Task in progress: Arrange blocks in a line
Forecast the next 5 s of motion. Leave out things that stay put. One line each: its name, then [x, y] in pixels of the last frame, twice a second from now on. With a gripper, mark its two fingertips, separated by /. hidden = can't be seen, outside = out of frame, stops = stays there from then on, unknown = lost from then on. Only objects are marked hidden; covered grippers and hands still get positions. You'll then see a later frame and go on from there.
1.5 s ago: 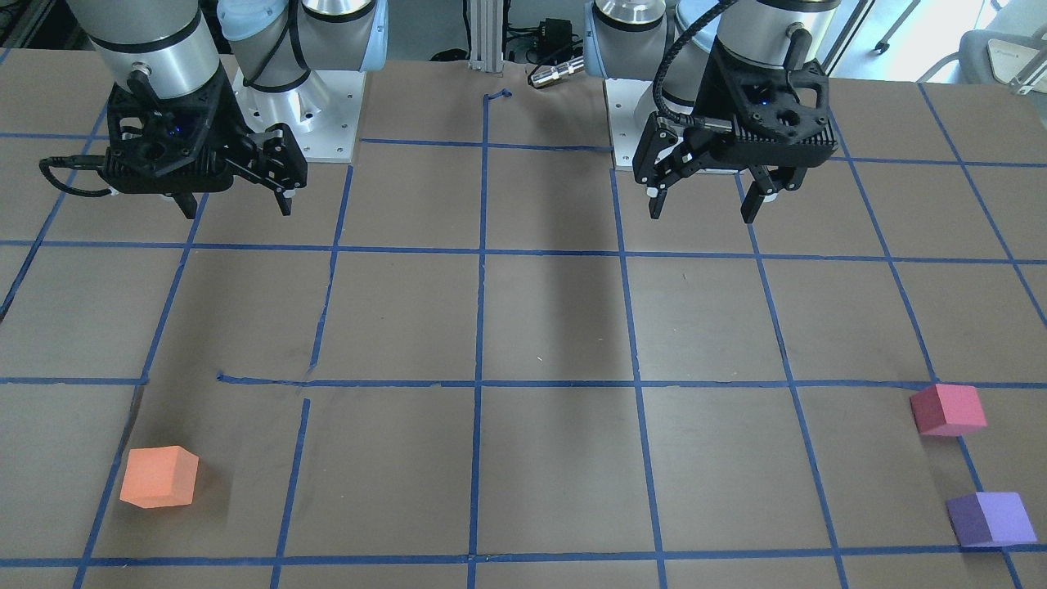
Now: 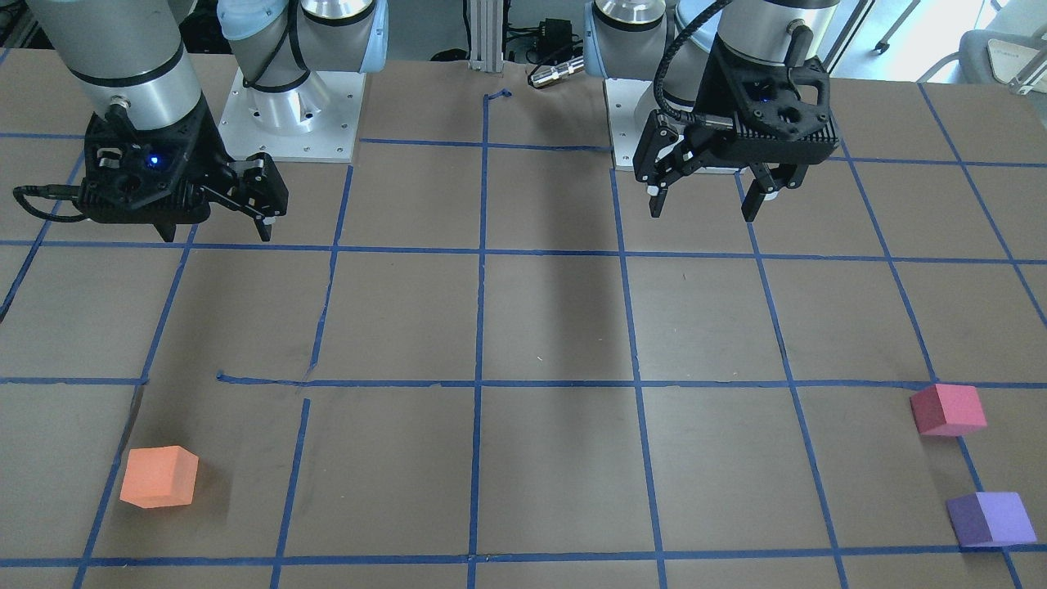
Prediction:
orange block: [159, 476] [159, 476] [159, 476] [159, 476] [163, 475] [172, 473] [182, 471] [316, 467] [463, 462] [512, 450] [519, 448]
robot's right gripper: [265, 234]/[177, 235] [220, 281]/[130, 287] [166, 378]/[82, 395] [176, 468]/[100, 485] [185, 492]/[113, 503] [185, 490]/[126, 499] [202, 490]/[157, 494] [358, 473]/[312, 474] [486, 460]/[444, 462] [535, 455]/[495, 456] [552, 458]/[490, 458]

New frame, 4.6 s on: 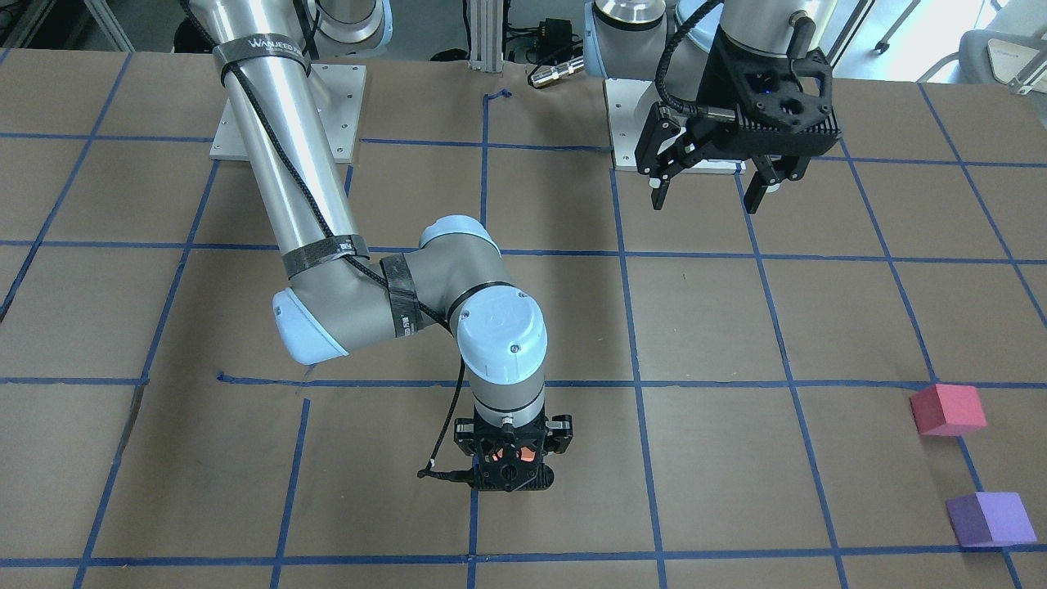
robot's left gripper: [745, 209]/[661, 205] [745, 208]/[661, 205] [744, 208]/[660, 205] [744, 218]/[660, 214] [729, 283]/[646, 279] [659, 361]/[581, 357] [595, 411]/[521, 411] [575, 437]/[505, 438] [562, 446]/[495, 447] [548, 444]/[484, 443] [545, 445]/[484, 443]
robot's right gripper: [537, 455]/[497, 456] [554, 457]/[489, 458] [509, 427]/[437, 427] [368, 345]/[285, 345] [294, 276]/[206, 274] [296, 233]/[210, 230] [295, 215]/[209, 212] [294, 214]/[208, 213] [293, 214]/[207, 213] [292, 215]/[206, 213] [281, 216]/[194, 217]

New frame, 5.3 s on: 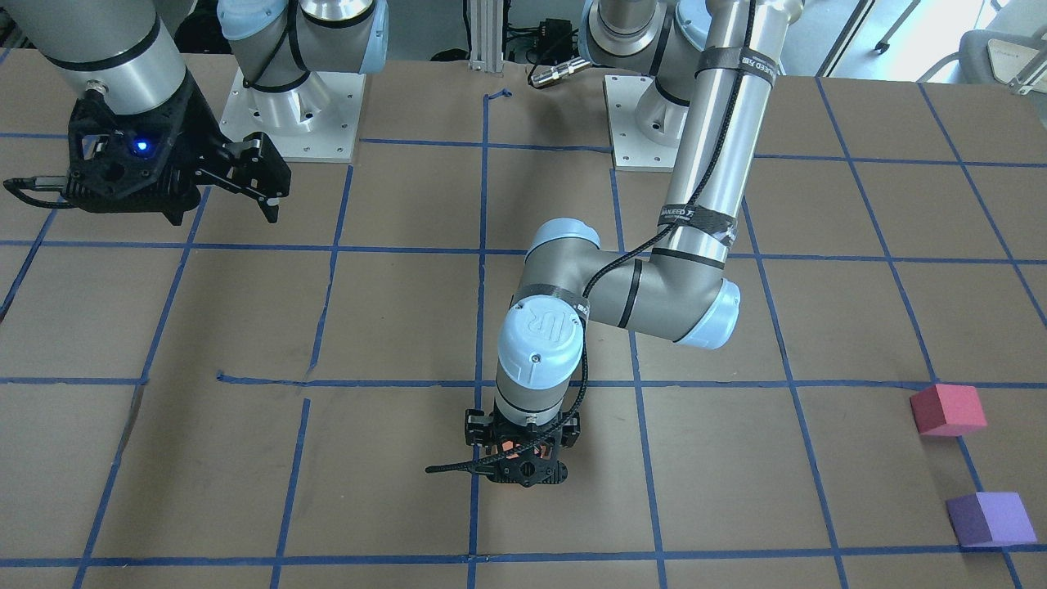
orange block: [519, 448] [567, 462] [622, 474] [759, 471] [895, 468] [995, 466] [1001, 466] [1002, 465] [1001, 462] [1000, 461] [989, 459]
robot's left gripper: [543, 446]/[486, 445] [543, 450]/[506, 449] [634, 470]/[597, 478] [790, 486]/[754, 496] [929, 463]/[893, 468] [1010, 464]/[975, 467] [1011, 466]/[978, 469] [1007, 460]/[974, 462] [1007, 460]/[973, 460] [1005, 459]/[971, 459] [996, 459]/[963, 458]

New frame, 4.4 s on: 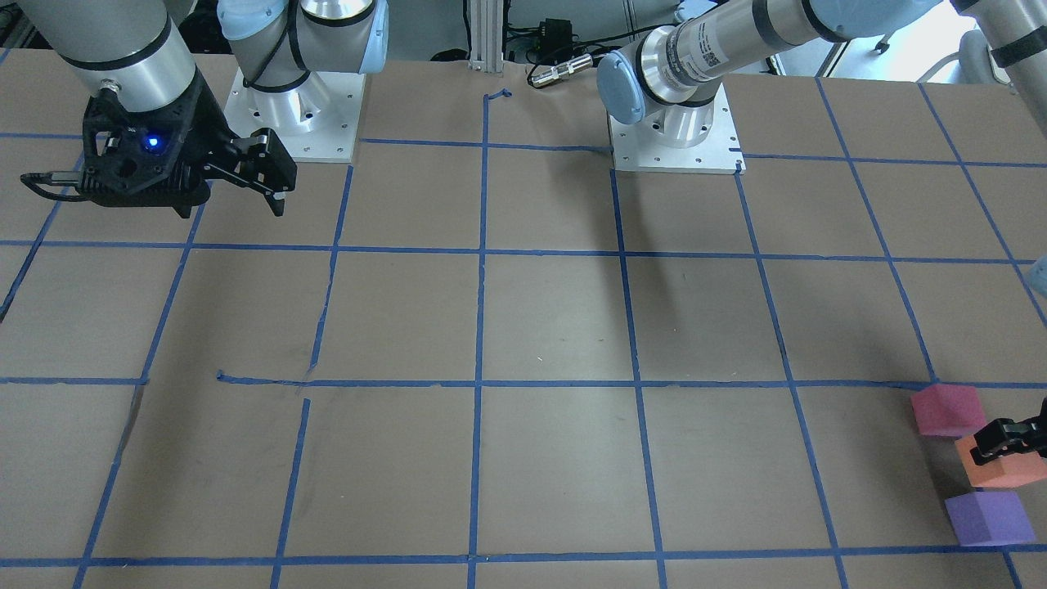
orange block: [1001, 461] [990, 459] [981, 459] [974, 460] [971, 459] stops
robot's left gripper: [1005, 459]/[972, 458] [998, 459]/[964, 458] [985, 457]/[952, 455] [978, 459]/[946, 458] [974, 460]/[942, 459] [971, 460]/[939, 459] [968, 460]/[936, 459] [982, 457]/[928, 455] [1028, 447]/[962, 441] [1045, 356]/[968, 346] [935, 260]/[853, 253]

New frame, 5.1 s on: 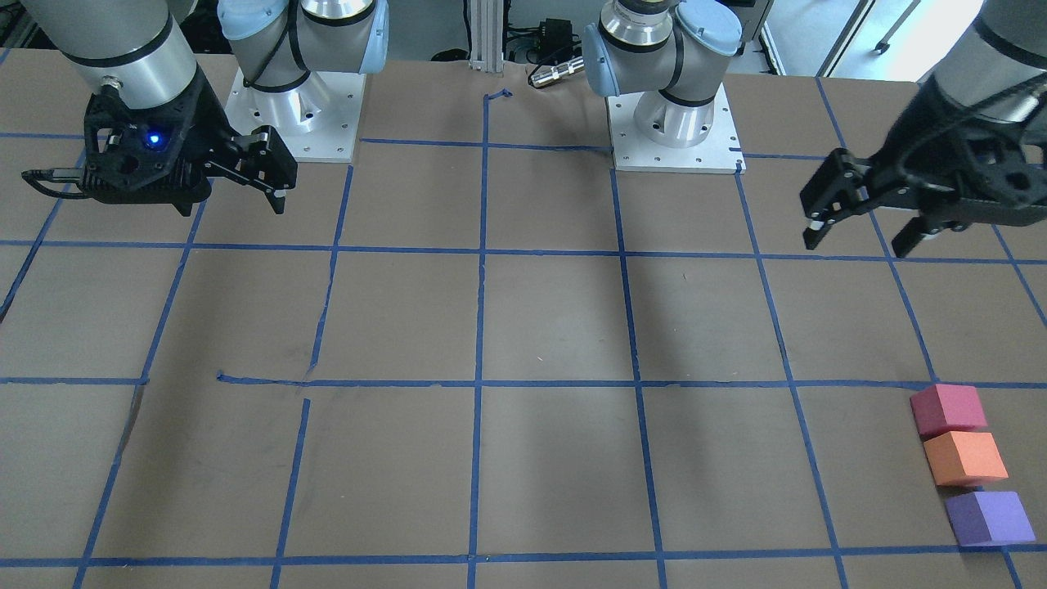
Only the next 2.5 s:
robot's left gripper: [891, 252]/[808, 245] [752, 233]/[668, 228] [727, 218]/[642, 213] [768, 217]/[684, 211] [774, 206]/[692, 199] [781, 202]/[698, 196]

